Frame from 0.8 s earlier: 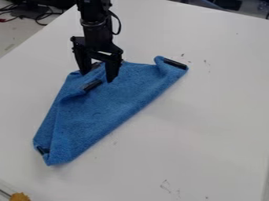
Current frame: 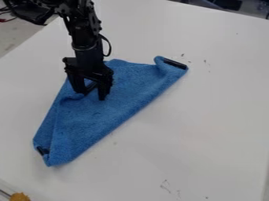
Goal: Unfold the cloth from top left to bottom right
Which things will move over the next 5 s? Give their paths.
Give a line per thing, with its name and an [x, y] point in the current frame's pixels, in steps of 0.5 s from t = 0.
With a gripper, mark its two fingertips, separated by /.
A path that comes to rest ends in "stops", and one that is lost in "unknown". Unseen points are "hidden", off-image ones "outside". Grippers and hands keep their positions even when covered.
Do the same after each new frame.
blue cloth: [100, 104] [100, 104] [100, 104] [100, 104] [100, 104] [99, 103] [99, 100] [99, 101] [98, 105] [100, 113] [102, 121]
black robot gripper: [79, 93]/[102, 100] [72, 77]/[96, 85] [79, 77]/[87, 81] [76, 82]/[90, 87] [73, 88]/[93, 93] [78, 87]/[87, 91] [84, 80]/[88, 81] [100, 94]/[105, 96] [119, 133]/[124, 134] [124, 148]/[141, 154] [130, 164]/[157, 175]

